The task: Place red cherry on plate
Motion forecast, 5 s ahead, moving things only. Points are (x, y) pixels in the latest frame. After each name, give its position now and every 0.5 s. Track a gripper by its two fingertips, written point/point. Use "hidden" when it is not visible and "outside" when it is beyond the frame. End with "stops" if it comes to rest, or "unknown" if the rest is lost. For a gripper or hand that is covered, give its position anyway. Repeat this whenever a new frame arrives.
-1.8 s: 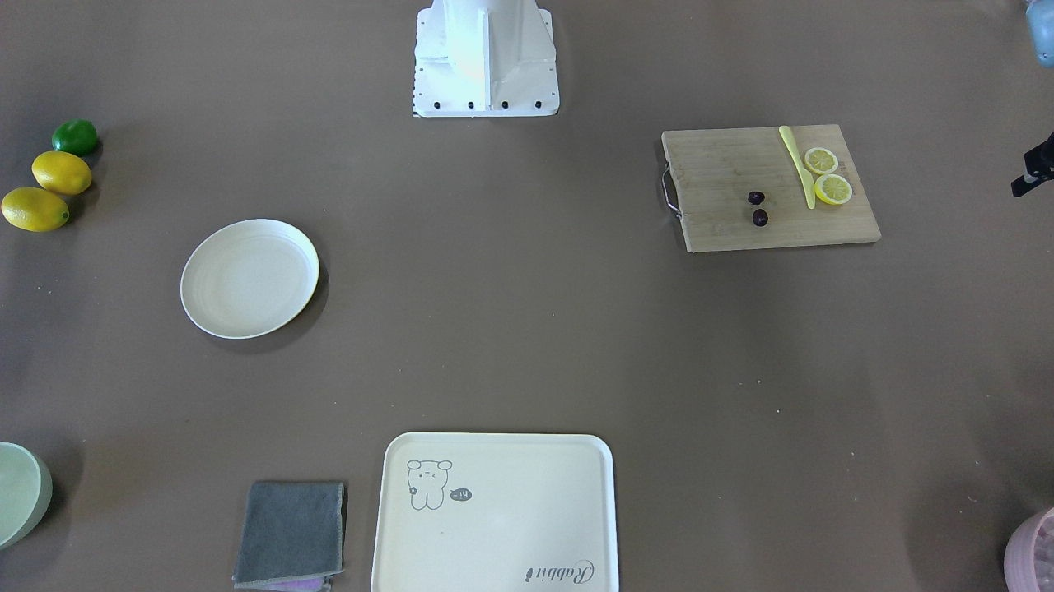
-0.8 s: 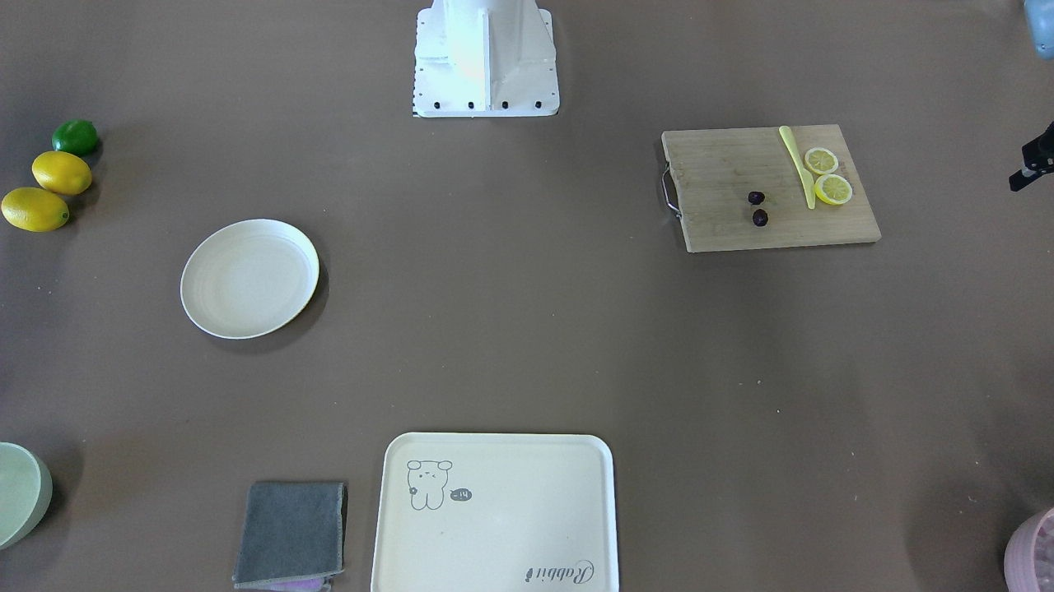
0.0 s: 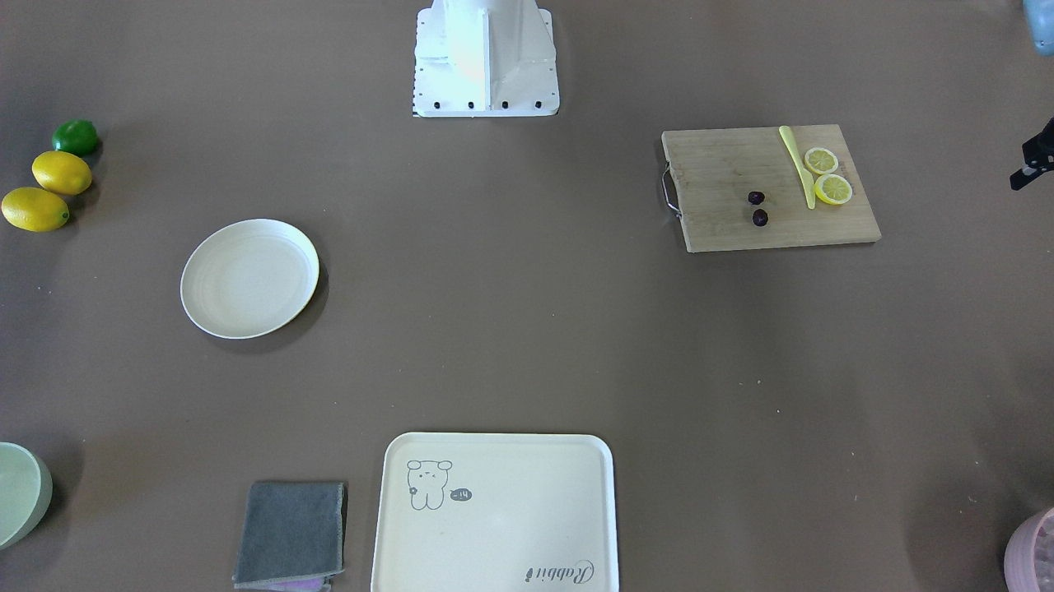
round cream plate: (249, 278) (249, 278) (249, 278) (249, 278) (249, 278) (249, 278) (249, 278) (281, 272) (323, 264) (368, 255) (480, 220)
robot's left gripper: outside/(1017, 185) outside/(1016, 184) outside/(1016, 183) outside/(1014, 181) outside/(1014, 181) outside/(1012, 183) outside/(1012, 184) outside/(1012, 184) outside/(1008, 186) (975, 216)/(919, 208) (889, 221)/(835, 216)
robot's right gripper: outside outside outside outside outside (149, 269)/(91, 292) (214, 286)/(159, 306) (210, 292)/(172, 305) (210, 293)/(207, 294) (306, 266)/(303, 267) (424, 228)/(422, 229)

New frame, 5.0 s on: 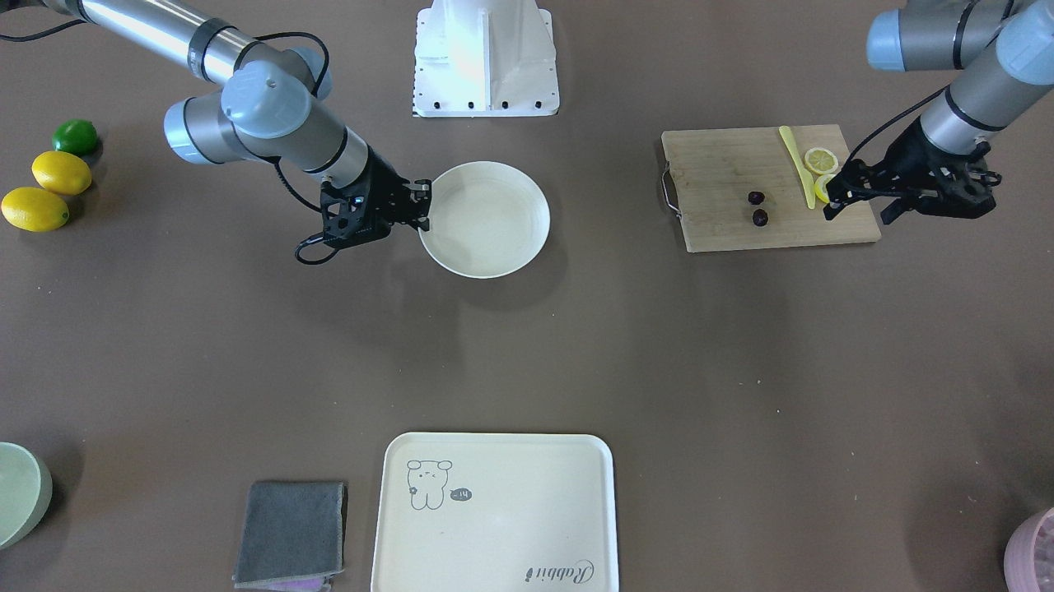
round cream plate: (484, 219) (491, 217) (499, 215) stops
pair of dark red cherries: (758, 207) (758, 207) (758, 207) (758, 207) (751, 209) (699, 210) (604, 209) (554, 214) (521, 221) (499, 225) (499, 225)
robot's left gripper: (886, 221)/(833, 216) (819, 214)/(769, 210) (782, 202)/(734, 197) (768, 201)/(738, 198) (754, 199)/(744, 197) (693, 199)/(682, 197) (564, 194)/(556, 193) (518, 205)/(509, 204) (586, 210)/(531, 206) (748, 250)/(683, 244) (974, 267)/(901, 252)
robot's right gripper: (426, 228)/(424, 228) (451, 217)/(449, 218) (460, 221)/(444, 224) (474, 213)/(426, 223) (473, 210)/(424, 221) (434, 233)/(384, 242) (397, 252)/(345, 261) (382, 260)/(330, 269) (368, 266)/(315, 274) (256, 299)/(196, 309) (46, 302)/outside

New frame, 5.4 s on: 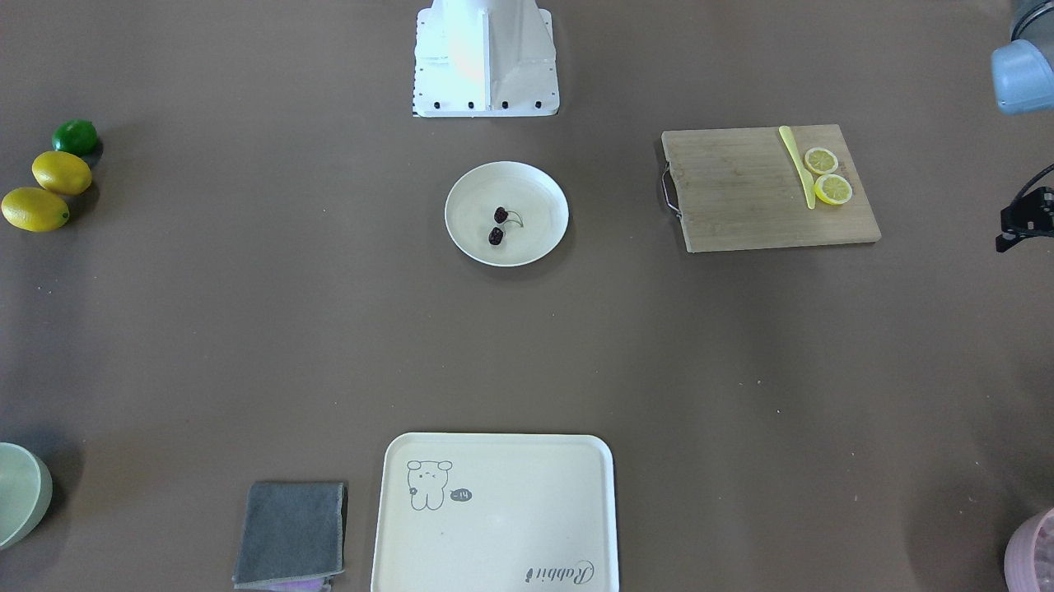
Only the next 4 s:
robot's left gripper: outside/(1001, 246) outside/(1042, 236) outside/(1033, 217) outside/(1030, 208) stops

